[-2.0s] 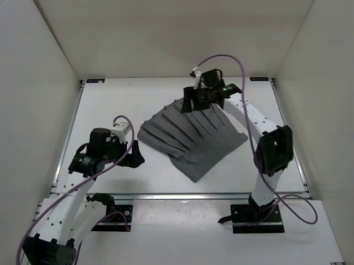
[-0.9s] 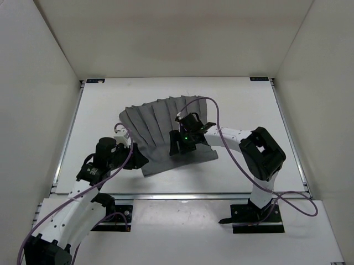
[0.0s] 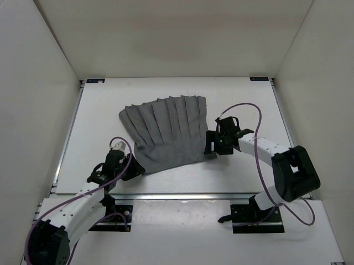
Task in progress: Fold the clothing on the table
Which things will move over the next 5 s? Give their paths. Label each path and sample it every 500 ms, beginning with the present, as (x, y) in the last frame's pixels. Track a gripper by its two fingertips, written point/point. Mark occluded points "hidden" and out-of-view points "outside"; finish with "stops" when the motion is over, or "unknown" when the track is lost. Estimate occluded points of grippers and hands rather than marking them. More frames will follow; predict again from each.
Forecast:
grey pleated skirt: (169, 133) (168, 132) (166, 132) (166, 131) (171, 126) (174, 134) (178, 139) (179, 143) (176, 130) (169, 117) (168, 114)
robot's left gripper: (136, 172)/(144, 169) (140, 166)/(140, 166) (131, 111)/(131, 111) (133, 76)/(133, 76) (137, 92)/(137, 92) (146, 165)/(146, 165) (145, 161)/(145, 161) (143, 144)/(143, 144) (145, 128)/(145, 128) (140, 116)/(140, 116) (129, 114)/(135, 106)
robot's right gripper: (205, 153)/(217, 154) (207, 154)/(207, 154) (215, 108)/(215, 108) (209, 90)/(209, 90) (218, 94)/(218, 94) (216, 157)/(217, 157) (222, 164)/(222, 164) (223, 161)/(223, 161) (216, 127)/(216, 127) (211, 107)/(211, 107) (203, 98)/(210, 99)

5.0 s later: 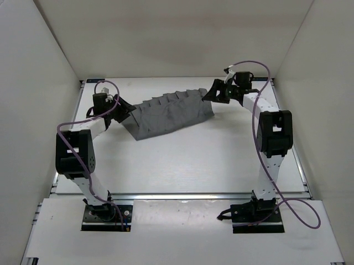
grey pleated skirt: (168, 114) (168, 114) (169, 117) (171, 132) (171, 133) (171, 133) (171, 133) (172, 132) (173, 121) (177, 138) (178, 145)
robot's left gripper: (130, 115)/(136, 108) (141, 128)/(148, 122) (144, 128)/(144, 128) (140, 136)/(149, 132) (140, 129)/(149, 126) (146, 127)/(146, 127) (146, 127)/(147, 127) (145, 125)/(146, 125) (138, 108)/(138, 108) (136, 125)/(137, 125) (142, 123)/(143, 123)
robot's right gripper: (204, 99)/(212, 101) (206, 108)/(212, 108) (204, 118)/(204, 118) (202, 135)/(207, 135) (206, 122)/(211, 122) (204, 124)/(209, 124) (204, 119)/(209, 120) (203, 121)/(203, 121) (216, 112)/(216, 111) (216, 123)/(217, 123) (216, 124)/(216, 124)

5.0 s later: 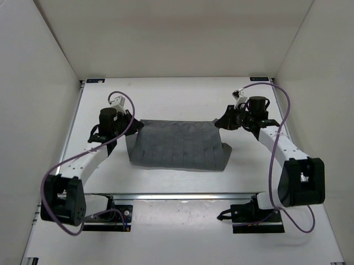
grey pleated skirt: (178, 145) (178, 145) (179, 147) (179, 147) (177, 147) (182, 143) (178, 139) (171, 139) (168, 140) stops
robot's left gripper: (142, 123)/(142, 123) (141, 121)/(147, 119) (134, 135)/(144, 131) (131, 156)/(140, 150) (133, 157)/(135, 156) (144, 158)/(144, 158) (153, 155)/(153, 155) (151, 155)/(151, 155) (143, 154)/(150, 150) (133, 146)/(139, 141) (130, 148)/(136, 143)
robot's right gripper: (216, 124)/(216, 124) (212, 125)/(217, 126) (218, 138)/(229, 141) (217, 162)/(228, 168) (212, 163)/(216, 165) (225, 146)/(225, 146) (193, 123)/(193, 123) (158, 137)/(158, 137) (149, 147)/(153, 145) (165, 133)/(165, 133) (159, 154)/(159, 154)

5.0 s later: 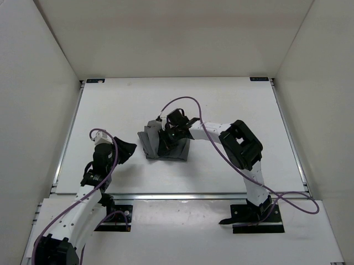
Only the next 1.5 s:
robot's left gripper: (130, 148)/(136, 143) (131, 147)/(139, 142) (128, 140)/(144, 137) (118, 152)/(137, 151)
robot's right gripper: (159, 154)/(159, 154) (162, 144)/(163, 143) (195, 144)/(199, 143) (193, 143)/(198, 142)

